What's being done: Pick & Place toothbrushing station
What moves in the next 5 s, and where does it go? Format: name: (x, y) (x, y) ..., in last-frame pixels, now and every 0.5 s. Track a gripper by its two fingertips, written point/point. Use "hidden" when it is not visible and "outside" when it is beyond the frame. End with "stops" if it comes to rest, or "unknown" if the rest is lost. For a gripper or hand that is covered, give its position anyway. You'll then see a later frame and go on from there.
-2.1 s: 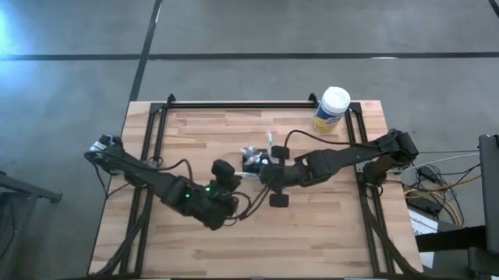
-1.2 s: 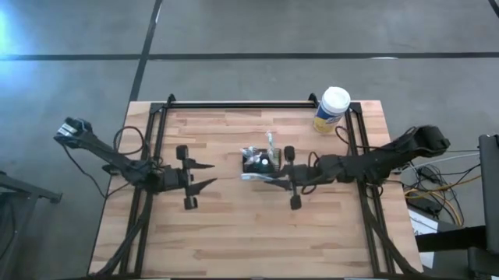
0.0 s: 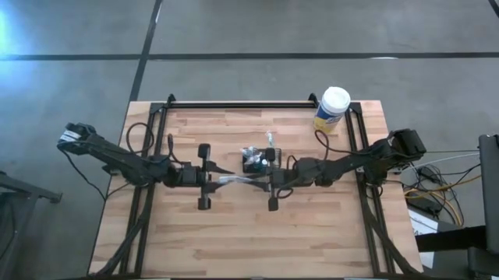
plastic-wrapped toothbrush: (237, 180) (235, 180) (235, 182) (235, 181) (236, 182) (255, 172) (274, 162) (288, 154) (282, 154) (277, 154) (276, 156)
robot's left gripper: (232, 171)/(232, 178) (232, 174)/(232, 175) (237, 176)/(237, 177) (239, 176)/(239, 177) (241, 175)/(241, 179) (226, 170)/(225, 181) (204, 169)/(204, 170) stops
robot's right gripper: (244, 181)/(244, 180) (244, 181)/(244, 180) (243, 185)/(243, 175) (243, 182)/(242, 173) (242, 181)/(242, 181) (259, 177)/(259, 177) (285, 165)/(285, 165) (282, 154)/(283, 153) (272, 153)/(272, 153) (271, 156)/(271, 155) (269, 159)/(270, 157)

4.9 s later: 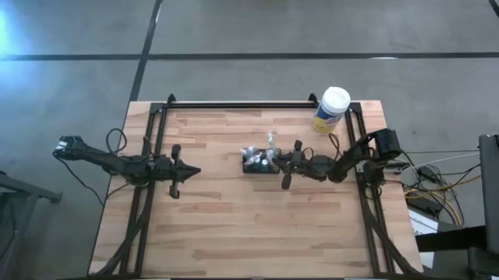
robot's left gripper: (202, 172)/(202, 172) (202, 172)/(202, 172) (202, 172)/(202, 172) (202, 172)/(202, 172) (202, 172)/(202, 172) (202, 172)/(202, 172) (202, 172)/(202, 173) (201, 165)/(201, 165) (196, 159)/(196, 159) stops
robot's right gripper: (270, 158)/(270, 158) (269, 160)/(271, 155) (272, 157)/(274, 151) (274, 156)/(275, 152) (272, 155)/(273, 153) (272, 156)/(276, 146) (285, 154)/(288, 143) (306, 160)/(306, 159) (315, 159)/(315, 159) stops

